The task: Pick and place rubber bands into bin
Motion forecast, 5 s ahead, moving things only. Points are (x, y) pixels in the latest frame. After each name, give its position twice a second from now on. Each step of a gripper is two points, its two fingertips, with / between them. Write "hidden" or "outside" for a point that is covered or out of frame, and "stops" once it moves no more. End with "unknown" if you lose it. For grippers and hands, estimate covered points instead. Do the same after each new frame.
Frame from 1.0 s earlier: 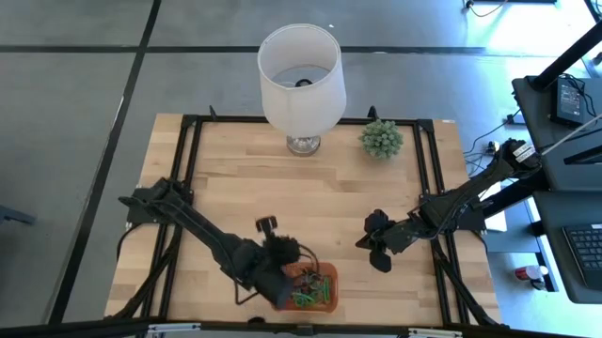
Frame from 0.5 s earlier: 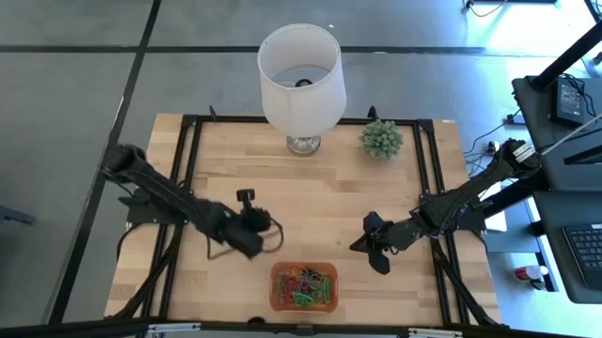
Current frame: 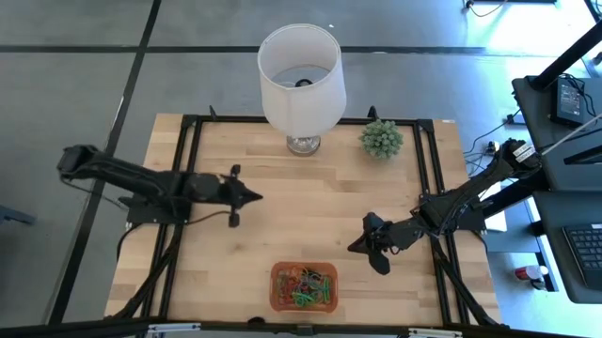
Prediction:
robot's left gripper: (264, 199)/(264, 199) (249, 187)/(249, 187) (243, 190)/(243, 190) stops
robot's right gripper: (348, 250)/(348, 250) (348, 250)/(348, 250) (348, 250)/(348, 250) (348, 250)/(348, 250) (348, 250)/(348, 249) (345, 239)/(345, 239) (349, 219)/(349, 219) (353, 201)/(353, 201) (364, 199)/(364, 199) (378, 192)/(378, 192) (377, 192)/(377, 192)

